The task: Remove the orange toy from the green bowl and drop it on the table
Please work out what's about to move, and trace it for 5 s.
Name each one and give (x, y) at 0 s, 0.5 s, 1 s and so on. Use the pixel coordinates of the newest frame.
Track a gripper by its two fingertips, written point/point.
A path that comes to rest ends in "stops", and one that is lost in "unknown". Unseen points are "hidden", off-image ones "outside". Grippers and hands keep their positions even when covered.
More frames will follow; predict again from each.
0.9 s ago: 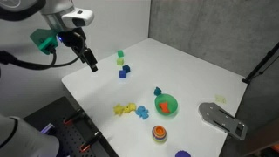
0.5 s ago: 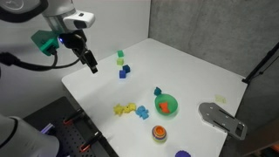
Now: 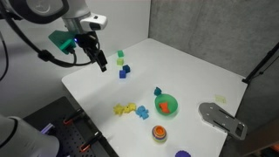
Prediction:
orange toy: (164, 107) (164, 107) (164, 107) (164, 107) (164, 107) (165, 108) (164, 108) (164, 109) (163, 108) (160, 104) (155, 97)
gripper: (104, 72)/(94, 63) (122, 75)/(114, 66) (141, 80)/(133, 71) (153, 88)/(146, 80) (163, 97)/(155, 88) (167, 105)/(160, 97) (168, 109)/(160, 101) (170, 110)/(163, 102) (168, 110)/(165, 106) (165, 104)/(164, 103) (161, 93)/(160, 92)

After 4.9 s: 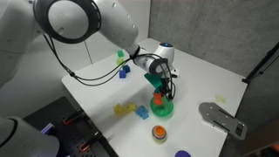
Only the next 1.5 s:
orange toy: (158, 99) (148, 94) (137, 93) (137, 93)
gripper: (162, 97)/(161, 96) (153, 84)/(150, 82) (149, 80)/(142, 73) (145, 74)/(136, 66)

